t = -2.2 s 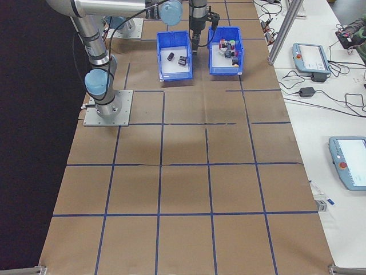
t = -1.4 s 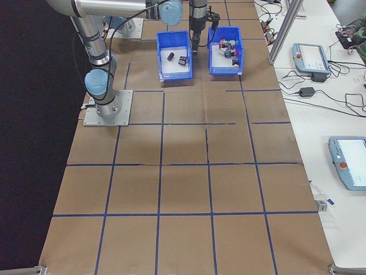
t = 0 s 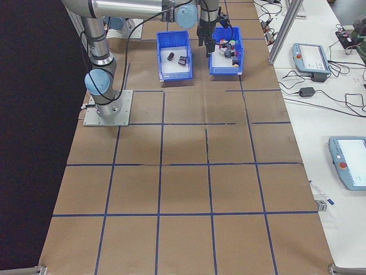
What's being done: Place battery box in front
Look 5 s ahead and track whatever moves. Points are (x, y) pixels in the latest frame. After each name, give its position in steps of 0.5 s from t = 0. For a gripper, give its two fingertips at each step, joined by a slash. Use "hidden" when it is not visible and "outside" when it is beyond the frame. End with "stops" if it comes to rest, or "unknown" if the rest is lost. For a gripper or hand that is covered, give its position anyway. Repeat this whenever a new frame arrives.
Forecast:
blue bin with dark batteries: (174, 56) (174, 56) (174, 56) (174, 56) (175, 56) (176, 56) (176, 54) (175, 51) (174, 47) (178, 42) (191, 32)
blue bin with colored push buttons: (226, 51) (226, 51) (226, 51) (226, 51) (226, 51) (226, 51) (228, 52) (233, 53) (238, 55) (243, 61) (248, 76)
right gripper: (209, 57)/(201, 46) (220, 52)/(207, 45) (231, 47)/(214, 44) (228, 40)/(211, 39) (225, 35)/(208, 35) (222, 40)/(206, 40) (221, 43)/(207, 44) (223, 44)/(213, 44) (225, 44)/(220, 44) (228, 50)/(225, 50) (232, 64)/(229, 64)
left gripper: outside outside (152, 34)/(167, 34) (152, 41)/(167, 41) (152, 48)/(166, 47) (156, 48)/(163, 48) (159, 47)/(162, 47) (158, 43)/(161, 43) (158, 39)/(160, 39) (162, 33)/(165, 33) (174, 23)/(177, 23)

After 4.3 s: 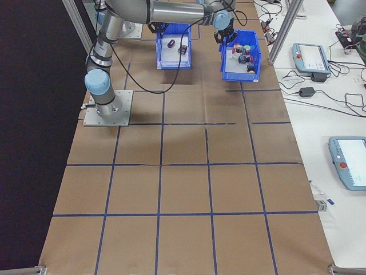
blue bin with dark batteries: (174, 45) (186, 36) (199, 27) (213, 35) (224, 42) (227, 49) (228, 52) stops
blue bin with colored push buttons: (241, 56) (246, 70) (250, 84) (238, 94) (230, 100) (228, 101) (218, 99) (206, 97) (195, 87) (185, 75) (177, 65)
right gripper: (226, 45)/(224, 45) (231, 59)/(228, 59) (234, 72)/(231, 72) (222, 81)/(219, 81) (213, 87)/(210, 87) (210, 88)/(207, 88) (201, 86)/(198, 86) (190, 84)/(186, 84) (179, 75)/(176, 75) (170, 64)/(166, 64) (162, 55)/(159, 55)
left gripper: (157, 36)/(160, 36) (169, 27)/(172, 27) (182, 18)/(184, 18) (197, 24)/(199, 24) (207, 31)/(210, 31) (209, 38)/(212, 38) (206, 32)/(213, 33) (200, 22)/(214, 25) outside outside outside

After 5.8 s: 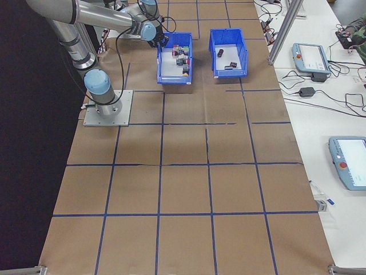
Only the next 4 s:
right gripper: (161, 49)/(158, 49) (166, 45)/(158, 45) (171, 41)/(157, 41) (177, 41)/(164, 40) (185, 46)/(177, 42) (192, 51)/(190, 44) (195, 53)/(195, 45) (197, 54)/(196, 45) (198, 55)/(197, 46)

